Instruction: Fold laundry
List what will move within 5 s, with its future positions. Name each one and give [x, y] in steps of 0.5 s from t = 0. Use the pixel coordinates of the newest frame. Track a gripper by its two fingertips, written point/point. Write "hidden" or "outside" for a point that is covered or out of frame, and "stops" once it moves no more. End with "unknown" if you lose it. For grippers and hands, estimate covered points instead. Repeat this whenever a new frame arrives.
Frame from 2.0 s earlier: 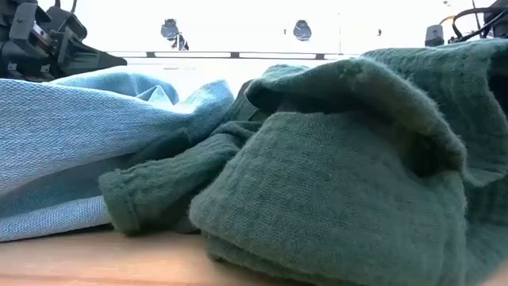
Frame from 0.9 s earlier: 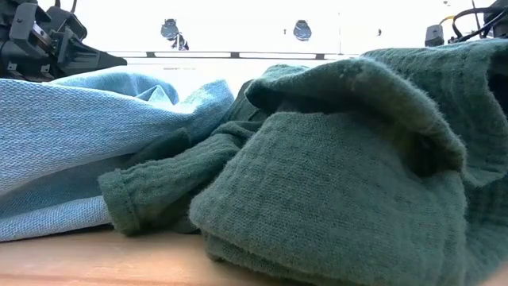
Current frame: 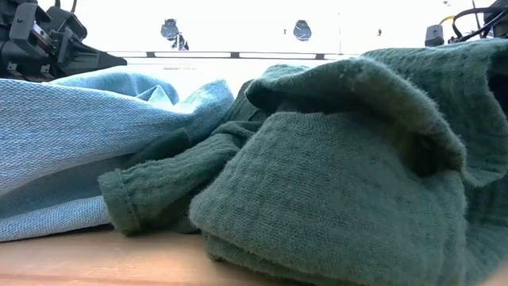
robot's left gripper: [132, 66]/[125, 58] [132, 66]/[125, 58] [132, 66]/[125, 58] [132, 66]/[125, 58] [132, 66]/[125, 58] [132, 66]/[125, 58] [132, 66]/[125, 58] [135, 62]/[131, 50] [137, 63]/[134, 51] [136, 53]/[133, 44] [138, 22]/[135, 12]
robot's right gripper: [384, 88]/[384, 88] [384, 88]/[384, 88] [384, 88]/[384, 88] [384, 88]/[384, 88] [384, 88]/[384, 88] [384, 88]/[384, 88] [384, 88]/[384, 88] [384, 88]/[384, 88] [390, 89]/[390, 89] [383, 64]/[383, 64] [372, 22]/[372, 22]

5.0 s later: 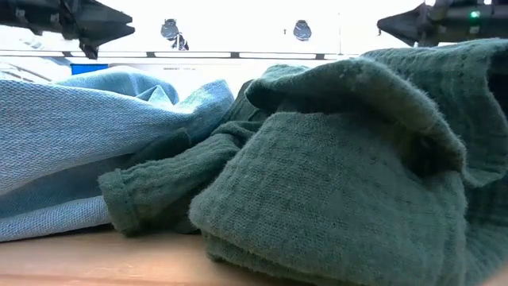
light blue jeans: [99, 143] [99, 143] [99, 143] [99, 143] [99, 142] [99, 142] [123, 123] [222, 135] [218, 138] stops
dark green shirt: [349, 167] [349, 167] [349, 167] [349, 167] [349, 166] [349, 165] [369, 164] [448, 155] stops
robot's left gripper: [138, 22]/[135, 12] [172, 4]/outside outside [127, 26]/[117, 17] [125, 24]/[113, 14] [129, 18]/[118, 7] [129, 21]/[118, 10] [95, 55]/[79, 40] [129, 117]/[117, 114] [131, 171]/[121, 172] [134, 170]/[134, 170]
robot's right gripper: [372, 22]/[372, 22] outside outside [137, 29]/[146, 35] [134, 80]/[142, 73] [149, 85]/[149, 84] [263, 20]/[263, 20] [342, 22]/[342, 22] [330, 20]/[330, 20] [328, 19]/[328, 20] [337, 8]/[336, 9]

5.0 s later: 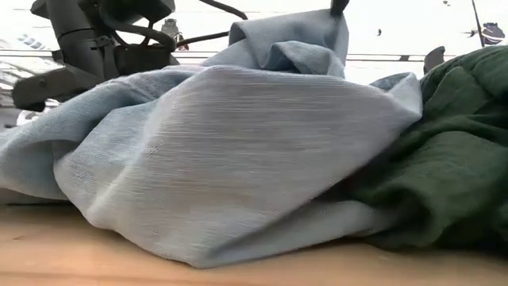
light blue jeans: [221, 141] [208, 131] [201, 127] [198, 127] [195, 127] [194, 127] [196, 126] [212, 120] [288, 100] [306, 94] [306, 92]
dark green shirt: [445, 155] [439, 155] [440, 155] [446, 156] [451, 157] [452, 157] [452, 157] [455, 157] [437, 168] [431, 171] [430, 171]
robot's left gripper: [134, 170]/[134, 170] [141, 100]/[141, 100] outside outside outside outside outside outside outside outside [98, 21]/[91, 3]
robot's right gripper: [337, 8]/[336, 9] outside outside outside outside [114, 31]/[152, 80] [127, 49]/[133, 57] outside outside outside outside

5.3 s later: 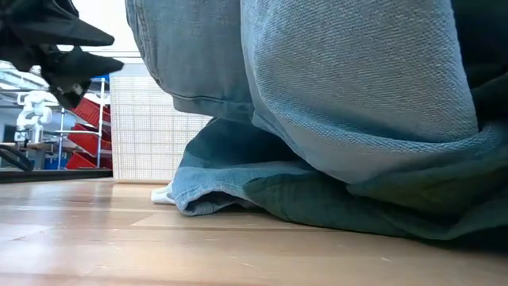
light blue jeans: [306, 91] [322, 85] [321, 83] [316, 83] [290, 84] [250, 86] [210, 87] [302, 110] [351, 136] [360, 149] [358, 148]
dark green shirt: [429, 171] [419, 174] [414, 170] [410, 165] [410, 164] [411, 165] [413, 167] [413, 172] [425, 182] hidden hidden
white cloth: [198, 193] [198, 193] [196, 193] [194, 192] [188, 190] [179, 187] [171, 184] [159, 174] [158, 171] stops
robot's left gripper: [122, 54]/[110, 29] [164, 47]/[150, 26] outside outside outside outside outside outside outside outside outside

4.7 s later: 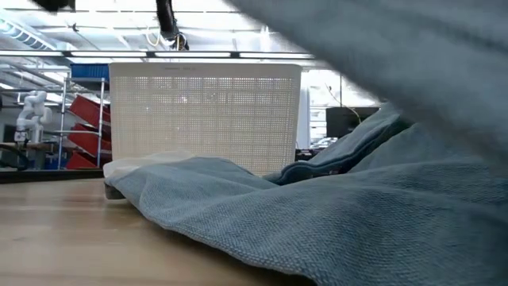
light blue jeans: [361, 151] [355, 145] [355, 143] [359, 147] [364, 157] [369, 167] [332, 145] [296, 124] [266, 111] [254, 113] [271, 118]
white cloth: [157, 171] [157, 171] [157, 171] [157, 171] [157, 171] [157, 171] hidden hidden hidden [139, 175] [139, 175]

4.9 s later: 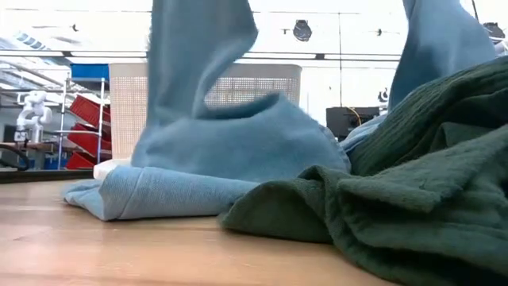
light blue jeans: [270, 119] [274, 115] [266, 115] [261, 115] [258, 115] [256, 114] [251, 114] [247, 114] [244, 114] [234, 111] [218, 115]
white cloth: [139, 175] [139, 175] [139, 175] [139, 175] [139, 175] [139, 175] [139, 175] [138, 175] [138, 175] [135, 175] [111, 175]

